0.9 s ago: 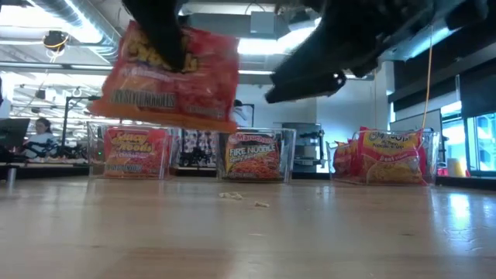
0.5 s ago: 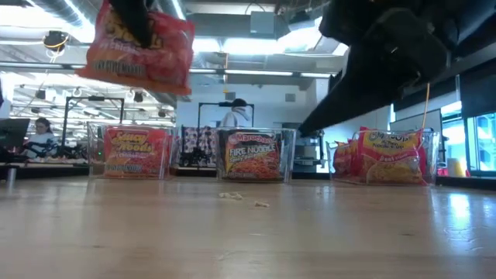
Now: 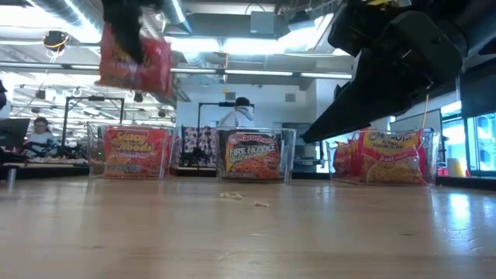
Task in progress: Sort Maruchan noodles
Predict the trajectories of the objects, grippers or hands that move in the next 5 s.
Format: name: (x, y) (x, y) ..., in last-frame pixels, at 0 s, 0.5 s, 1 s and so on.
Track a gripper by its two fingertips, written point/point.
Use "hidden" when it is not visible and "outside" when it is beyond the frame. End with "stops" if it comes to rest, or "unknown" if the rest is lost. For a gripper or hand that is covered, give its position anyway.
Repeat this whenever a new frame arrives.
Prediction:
orange Saucy Noods chicken packet: (136, 61) (138, 127) (127, 148) stops
robot's left gripper: (142, 59)/(142, 60) (145, 121)/(144, 122) (138, 145)/(138, 146) (143, 129)/(144, 130) (207, 36)/(206, 22) (193, 25)/(193, 23) (152, 25)/(152, 25) (131, 40)/(131, 40) (124, 47)/(123, 46) (127, 66)/(127, 66) (129, 68)/(129, 67)
robot's right gripper: (311, 134)/(306, 139) (309, 131)/(305, 138) (309, 130)/(304, 137) (308, 129)/(304, 136) (297, 115)/(297, 126) (330, 75)/(329, 78) (378, 17)/(376, 19) (382, 33)/(382, 33) (393, 48)/(393, 48) (390, 70)/(390, 70) (392, 70)/(392, 70)

